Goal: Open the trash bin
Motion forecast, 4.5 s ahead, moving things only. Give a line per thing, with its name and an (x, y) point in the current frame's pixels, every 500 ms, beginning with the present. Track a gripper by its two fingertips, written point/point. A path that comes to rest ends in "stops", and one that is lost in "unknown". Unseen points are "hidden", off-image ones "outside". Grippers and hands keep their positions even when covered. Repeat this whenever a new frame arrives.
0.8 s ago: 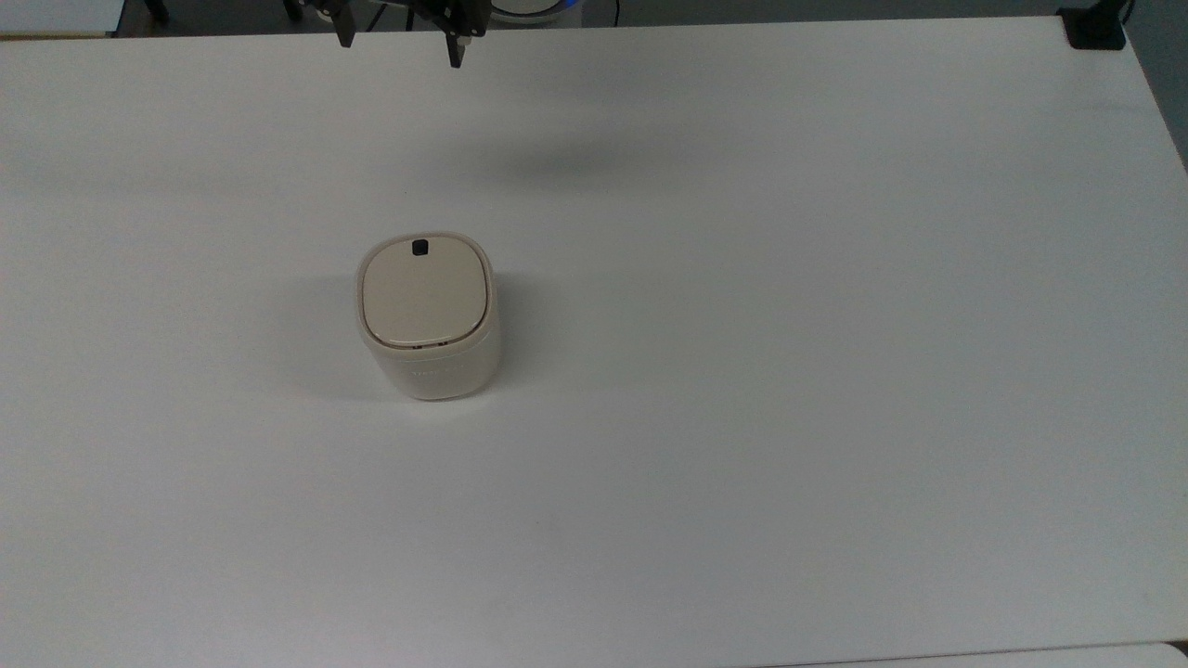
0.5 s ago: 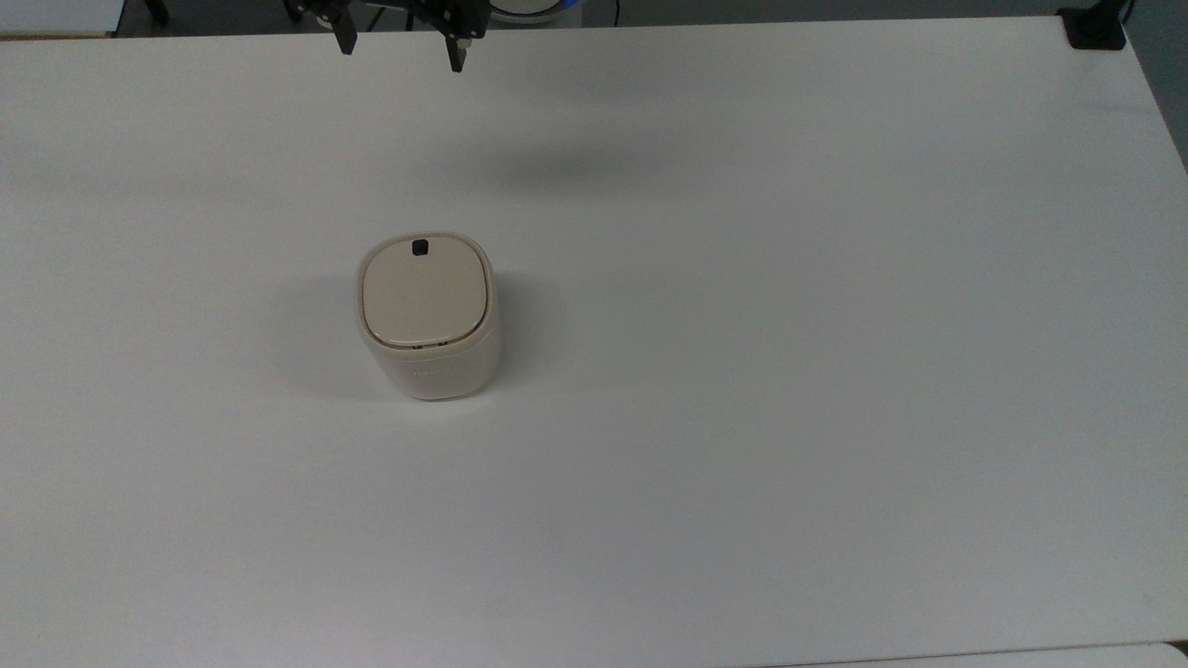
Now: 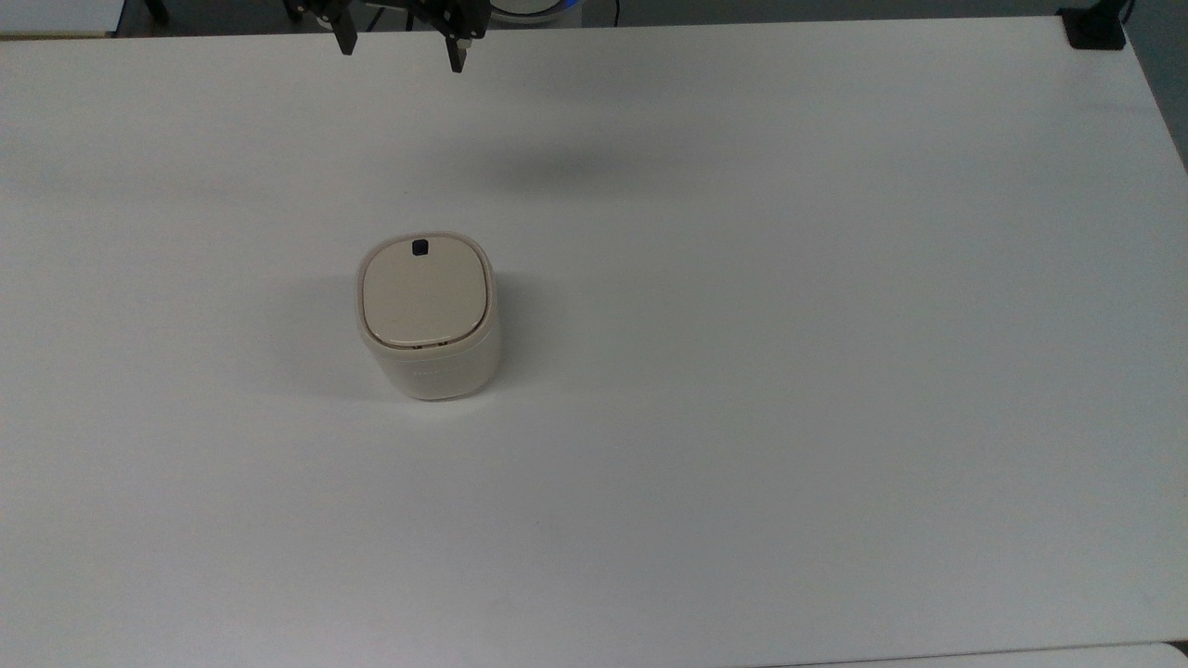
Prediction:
gripper: (358, 47)/(457, 63) (355, 52)/(455, 67) (390, 82)/(430, 86) (405, 174)/(413, 174) (412, 233)/(416, 233) (425, 248)/(428, 249) (449, 263)/(450, 263) (452, 267)/(453, 267) (452, 267)/(453, 267) (453, 254)/(456, 254)

